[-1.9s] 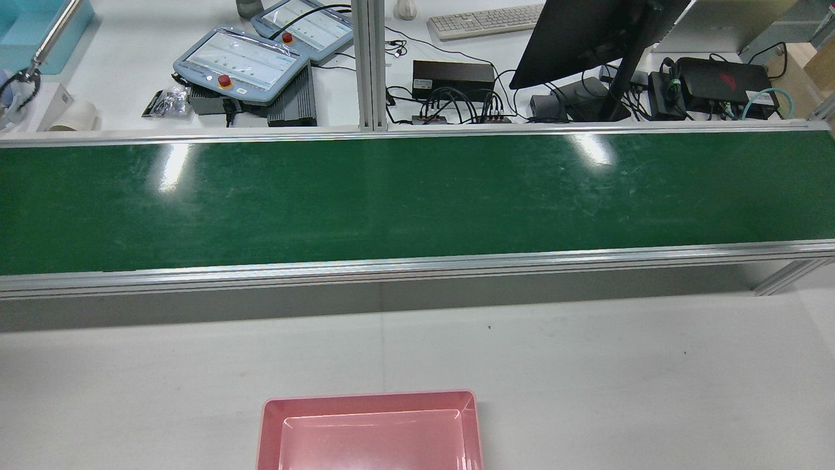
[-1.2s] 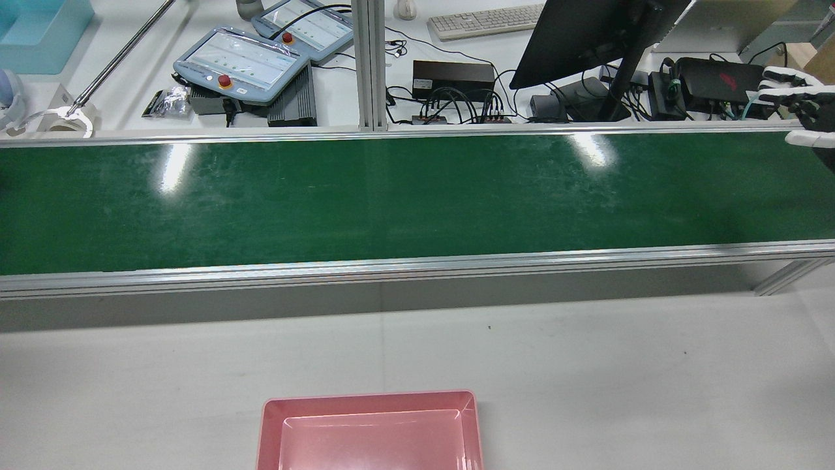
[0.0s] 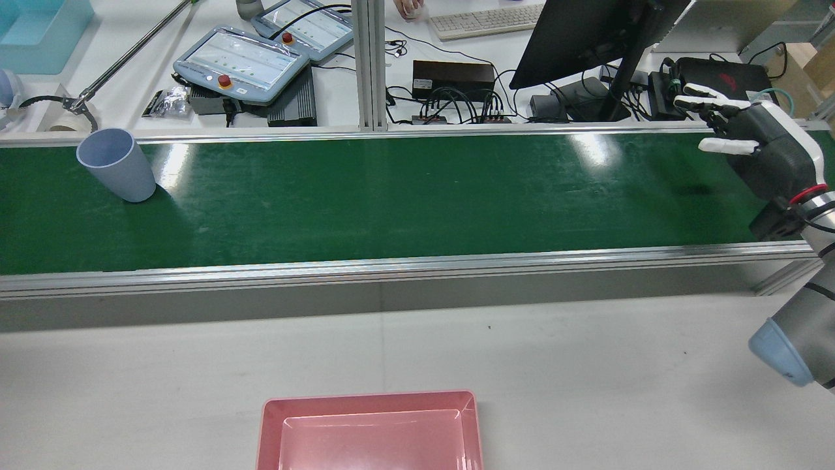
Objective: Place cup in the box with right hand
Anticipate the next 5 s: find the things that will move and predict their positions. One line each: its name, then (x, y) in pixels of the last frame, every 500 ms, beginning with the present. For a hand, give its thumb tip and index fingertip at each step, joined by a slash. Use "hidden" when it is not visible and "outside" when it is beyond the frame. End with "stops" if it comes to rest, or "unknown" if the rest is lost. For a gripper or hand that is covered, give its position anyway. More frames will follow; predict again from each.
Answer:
blue plastic cup: (117, 164) (187, 162) (257, 160) (325, 159) (388, 157) (447, 155) (504, 153) (563, 152) (619, 151) (667, 148) (695, 141)
right robot hand: (701, 145)/(675, 101) (682, 154)/(662, 112) (670, 163)/(654, 120) (663, 163)/(650, 120) (661, 155)/(650, 113) (666, 152)/(650, 110) (661, 154)/(647, 115) (650, 161)/(639, 123) (649, 170)/(635, 128) (651, 165)/(643, 126) (670, 157)/(667, 116)
human hand on the left: (421, 5)/(412, 16) (423, 6)/(415, 16) (424, 7)/(416, 16) (423, 6)/(414, 15) (423, 5)/(414, 14) (423, 5)/(414, 14) outside (539, 3)/(527, 8) (539, 1)/(528, 5) outside (540, 4)/(532, 14)

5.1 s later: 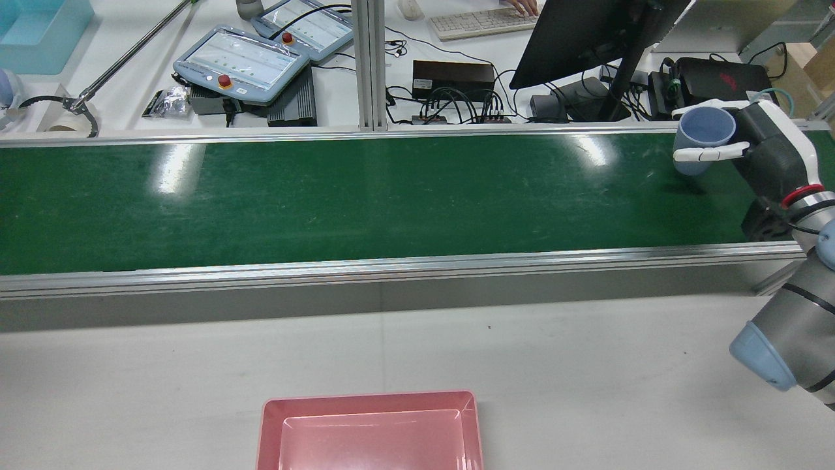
blue plastic cup: (702, 140) (680, 136) (594, 191) (530, 283) (466, 375) (427, 428) (401, 436) (356, 432) stops
right robot hand: (675, 155)/(673, 114) (673, 162)/(654, 107) (587, 240)/(556, 158) (529, 332)/(490, 254) (470, 423)/(424, 349) (436, 469)/(387, 384) (428, 465)/(382, 360) (454, 413)/(420, 312) (582, 270)/(544, 196) (734, 180)/(684, 116) outside

